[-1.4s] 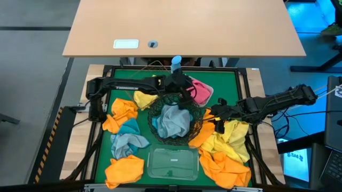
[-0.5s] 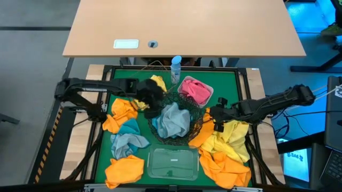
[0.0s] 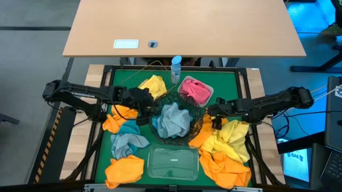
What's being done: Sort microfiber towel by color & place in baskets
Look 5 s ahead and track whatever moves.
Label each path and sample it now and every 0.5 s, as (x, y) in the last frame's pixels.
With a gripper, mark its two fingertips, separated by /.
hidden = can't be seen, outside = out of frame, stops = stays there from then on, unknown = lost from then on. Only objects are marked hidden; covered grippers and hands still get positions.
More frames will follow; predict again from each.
orange towel: (205, 130) (205, 126) (205, 123) (205, 118) (195, 115) (183, 135) (182, 160) (186, 167) (181, 159) (174, 156) (172, 160)
robot's right gripper: (210, 118)/(211, 112) (210, 119)/(210, 115) (207, 115)/(207, 114) (205, 101)/(205, 101) (196, 101)/(196, 101) (187, 128)/(187, 128) (192, 155)/(192, 155) (191, 156)/(191, 155) (179, 142)/(179, 142) (174, 137)/(174, 137) (180, 157)/(180, 157)

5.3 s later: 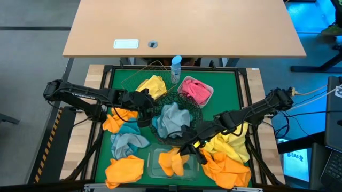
orange towel: (120, 115) (120, 115) (120, 115) (120, 115) (120, 115) (120, 115) (120, 115) (120, 115) (122, 115) (123, 115) (132, 116)
robot's left gripper: (159, 106)/(159, 114) (156, 107)/(155, 115) (150, 104)/(149, 112) (148, 104)/(148, 112) (147, 105)/(147, 113) (142, 106)/(142, 114) (130, 104)/(132, 110) (121, 108)/(124, 114) (123, 109)/(127, 114) (129, 113)/(129, 113) (136, 110)/(136, 110)
robot's right gripper: (179, 155)/(178, 154) (180, 157)/(177, 152) (187, 160)/(186, 153) (184, 152)/(186, 147) (186, 148)/(189, 144) (188, 151)/(189, 146) (194, 141)/(194, 134) (207, 123)/(208, 116) stops

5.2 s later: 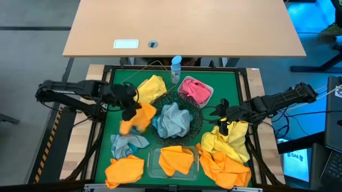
orange towel: (138, 117) (157, 115) (167, 133) (171, 147) (172, 156) (171, 159) (170, 161) stops
robot's left gripper: (141, 107)/(141, 107) (153, 110)/(153, 110) (160, 130)/(159, 130) (169, 145)/(169, 145) (171, 155)/(171, 155) (167, 156)/(167, 156) (163, 155)/(163, 158) (163, 153)/(164, 160) (162, 155)/(162, 162) (162, 153)/(162, 159) (158, 148)/(158, 155)

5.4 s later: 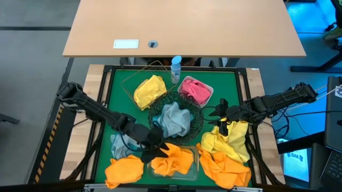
light blue towel: (127, 145) (127, 145) (127, 145) (127, 145) (127, 145) (127, 145) (128, 144) (133, 137) (142, 122) (152, 107) (164, 98)
robot's left gripper: (168, 150)/(167, 157) (172, 149)/(170, 157) (145, 136)/(146, 142) (133, 134)/(134, 141) (131, 134)/(132, 141) (130, 136)/(131, 142) (130, 138)/(130, 139) (134, 132)/(134, 132) (141, 116)/(141, 116) (142, 94)/(142, 94) (157, 86)/(157, 86)

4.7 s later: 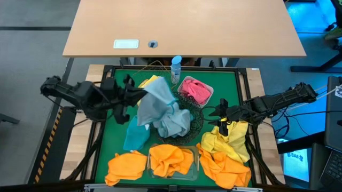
light blue towel: (156, 101) (170, 96) (173, 116) (172, 119) stops
yellow towel: (227, 131) (227, 131) (227, 131) (227, 131) (227, 131) (227, 131) (227, 131) (227, 131) (227, 131) (216, 121) (204, 113)
pale yellow towel: (237, 141) (237, 141) (237, 141) (237, 141) (237, 141) (237, 141) (237, 141) (237, 141) (237, 141) (231, 135) (225, 128)
robot's left gripper: (147, 90)/(147, 90) (158, 82)/(158, 82) (172, 107)/(172, 107) (175, 118)/(175, 119) (175, 117)/(175, 121) (175, 118)/(175, 122) (175, 117)/(175, 122) (175, 117)/(175, 121) (173, 115)/(173, 119) (158, 113)/(158, 118) (152, 119)/(152, 124)
robot's right gripper: (208, 123)/(209, 116) (208, 123)/(209, 116) (208, 123)/(209, 116) (208, 123)/(209, 116) (217, 130)/(218, 123) (226, 123)/(230, 118) (230, 122)/(235, 118) (230, 124)/(234, 120) (228, 125)/(229, 125) (217, 115)/(217, 115) (203, 106)/(203, 106)

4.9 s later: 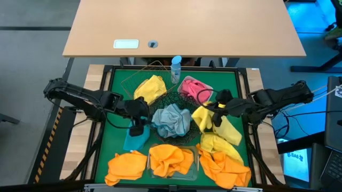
yellow towel: (207, 114) (191, 109) (178, 98) (168, 80) (156, 83) (150, 90) (149, 91) stops
pale yellow towel: (226, 129) (221, 126) (217, 124) stops
robot's left gripper: (152, 118)/(152, 123) (151, 120)/(151, 125) (152, 120)/(151, 125) (151, 122)/(150, 127) (151, 122)/(150, 127) (151, 122)/(150, 127) (143, 126)/(142, 130) (142, 126)/(142, 131) (142, 128)/(143, 133) stops
robot's right gripper: (206, 106)/(206, 106) (197, 102)/(197, 101) (190, 82)/(190, 81) (173, 61)/(173, 61) (160, 68)/(160, 68) (156, 78)/(156, 78) (155, 81)/(156, 80) (154, 86)/(156, 81) (162, 86)/(162, 79) (183, 89)/(182, 81) (189, 90)/(189, 83)

